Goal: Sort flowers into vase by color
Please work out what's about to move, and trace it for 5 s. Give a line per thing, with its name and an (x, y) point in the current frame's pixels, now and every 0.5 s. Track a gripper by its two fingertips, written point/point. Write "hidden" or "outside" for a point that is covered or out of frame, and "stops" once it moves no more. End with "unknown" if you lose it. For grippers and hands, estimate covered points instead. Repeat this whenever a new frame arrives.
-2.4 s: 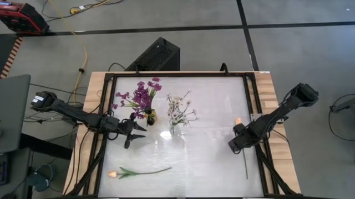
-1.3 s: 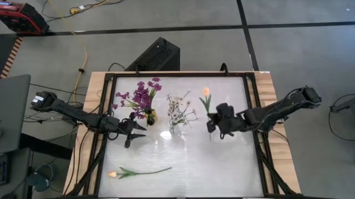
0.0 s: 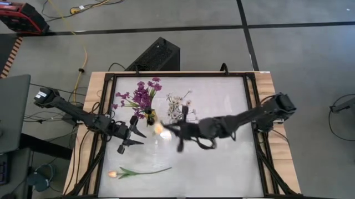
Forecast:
pale orange tulip: (165, 127) (161, 120) (160, 117) (161, 117) (165, 111) stops
robot's left gripper: (146, 138)/(144, 143) (147, 138)/(145, 143) (147, 138)/(145, 143) (147, 138)/(145, 143) (147, 138)/(145, 143) (147, 138)/(145, 143) (144, 144)/(142, 149) (133, 161)/(130, 166) (140, 171)/(138, 177) (144, 174)/(143, 179) (145, 172)/(144, 178)
robot's right gripper: (162, 126)/(162, 126) (162, 118)/(162, 118) (162, 118)/(162, 118) (162, 117)/(165, 111) (167, 111)/(172, 104) (170, 114)/(175, 105) (174, 135)/(175, 123) (180, 151)/(180, 139) (181, 173)/(181, 161) (181, 180)/(181, 168) (183, 184)/(182, 172)

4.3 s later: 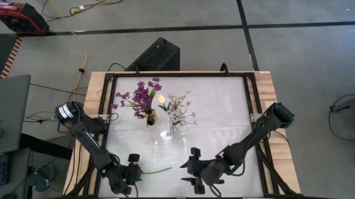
peach tulip: (136, 173) (136, 173) (136, 174) (143, 165) (147, 161) (151, 158) (153, 157) (159, 171) (167, 190) (162, 180) (149, 166)
robot's left gripper: (143, 174)/(142, 179) (145, 172)/(144, 178) (142, 174)/(141, 175) (150, 164)/(150, 164) (154, 157)/(154, 157) (158, 153)/(158, 153) (160, 154)/(160, 154) (159, 155)/(159, 155) (152, 157)/(151, 163) (153, 152)/(152, 159) (157, 159)/(155, 169)
robot's right gripper: (181, 179)/(181, 167) (183, 184)/(182, 172) (183, 185)/(182, 173) (180, 187)/(176, 175) (171, 164)/(169, 156) (168, 153)/(167, 146) (171, 146)/(170, 140) (171, 143)/(171, 141) (179, 171)/(178, 171) (172, 177)/(172, 177) (162, 163)/(162, 162)

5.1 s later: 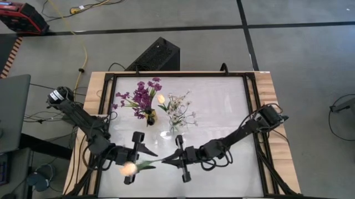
peach tulip: (146, 165) (145, 161) (150, 156) (155, 151) (159, 146) (157, 137) (155, 127) (156, 122) (159, 122) (160, 123) (161, 124)
robot's left gripper: (157, 157)/(156, 167) (159, 154)/(158, 160) (152, 158)/(152, 158) (160, 162)/(160, 162) (167, 141)/(167, 141) (165, 129)/(165, 129) (163, 121)/(163, 121) (165, 118)/(165, 118) (167, 120)/(167, 120) (167, 121)/(167, 121) (165, 118)/(167, 123)
robot's right gripper: (162, 162)/(162, 161) (162, 161)/(162, 160) (168, 176)/(166, 164) (186, 155)/(188, 144) (179, 133)/(181, 124) (176, 128)/(179, 118) (176, 128)/(177, 118) (175, 128)/(176, 119) stops

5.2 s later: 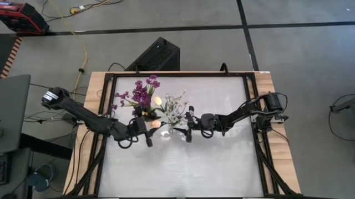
peach tulip: (163, 123) (168, 127) (170, 129) stops
robot's left gripper: (161, 117)/(164, 124) (154, 127)/(153, 136) (139, 139)/(135, 147) (121, 129)/(115, 136) (120, 143)/(120, 144) (132, 143)/(132, 143) (136, 138)/(136, 138) (140, 128)/(140, 128) (141, 123)/(141, 123) (139, 118)/(139, 118) (140, 113)/(140, 113)
robot's right gripper: (173, 128)/(174, 118) (173, 127)/(175, 118) (174, 129)/(175, 120) (191, 131)/(193, 122) (212, 146)/(210, 137) (214, 140)/(214, 140) (209, 127)/(209, 127) (208, 114)/(208, 114) (214, 114)/(214, 114) (220, 110)/(220, 110) (220, 111)/(221, 108)

